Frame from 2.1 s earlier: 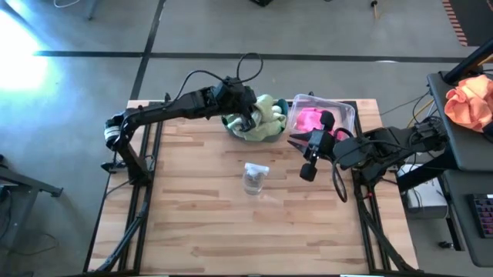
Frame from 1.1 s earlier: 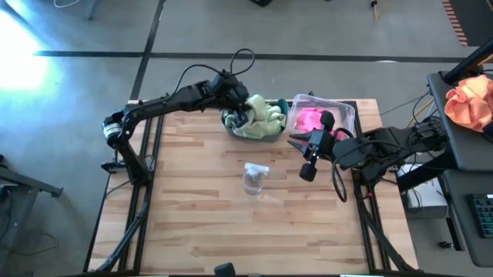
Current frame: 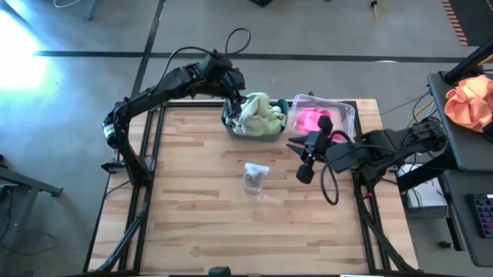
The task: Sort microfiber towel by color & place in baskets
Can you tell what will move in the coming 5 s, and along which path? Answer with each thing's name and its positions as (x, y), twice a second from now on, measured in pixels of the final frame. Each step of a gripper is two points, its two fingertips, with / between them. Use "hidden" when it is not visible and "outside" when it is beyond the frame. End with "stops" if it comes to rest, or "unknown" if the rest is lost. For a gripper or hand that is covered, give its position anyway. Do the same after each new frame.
robot's left gripper: (245, 90)/(247, 98) (231, 68)/(236, 76) (227, 98)/(231, 106) (232, 123)/(233, 131) (243, 129)/(241, 137) (231, 136)/(230, 144) (219, 139)/(218, 147) (215, 146)/(215, 153) (217, 156)/(218, 161) (218, 157)/(216, 163) (208, 158)/(204, 165)
robot's right gripper: (287, 144)/(289, 140) (288, 144)/(289, 141) (288, 144)/(289, 141) (288, 144)/(289, 141) (287, 146)/(289, 143) (287, 149)/(288, 146) (293, 133)/(296, 130) (294, 134)/(296, 131) (294, 137)/(296, 134) (293, 141)/(295, 138) (295, 144)/(297, 142)

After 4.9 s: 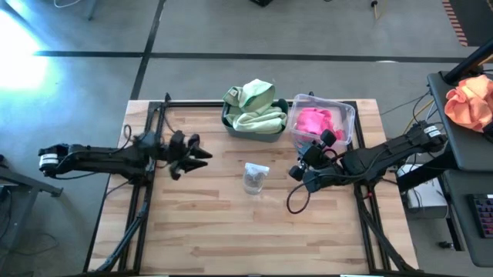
robot's left gripper: (213, 157)/(210, 164) (203, 165)/(198, 171) (200, 169)/(195, 176) (201, 170)/(196, 177) (201, 171)/(196, 178) (201, 171)/(196, 178) (201, 171)/(196, 178) (201, 171)/(196, 178) (201, 171)/(196, 178) (202, 172)/(197, 179) (204, 175)/(200, 181)
robot's right gripper: (294, 144)/(296, 141) (294, 143)/(296, 141) (296, 134)/(299, 132) (298, 133)/(301, 131) (310, 133)/(312, 132) (308, 138)/(310, 137) (309, 141)/(311, 139) (311, 143)/(312, 141) stops

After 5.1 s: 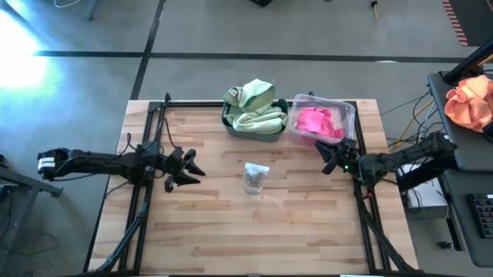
clear plastic basket: (320, 121) (324, 123) (327, 125) stops
robot's left gripper: (205, 175)/(201, 182) (206, 177)/(202, 184) (203, 180)/(198, 187) (203, 180)/(198, 188) (200, 185)/(193, 193) (195, 190)/(187, 196) (179, 201)/(170, 206) (175, 204)/(166, 208) (179, 204)/(169, 208) (182, 203)/(172, 207) (187, 198)/(178, 203)
robot's right gripper: (314, 144)/(315, 142) (314, 145)/(315, 143) (331, 129)/(333, 129) (309, 155)/(309, 152) (307, 162)/(308, 159) (308, 169)/(308, 166) (313, 188)/(312, 185) stops

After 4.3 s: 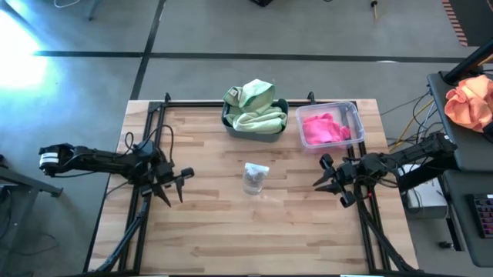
robot's left gripper: (181, 203)/(172, 207) (183, 202)/(173, 206) (188, 197)/(179, 202) (187, 200)/(179, 204) (184, 202)/(182, 203) (177, 202)/(175, 203) (173, 203)/(171, 204) (170, 203)/(168, 204) (172, 201)/(170, 202) stops

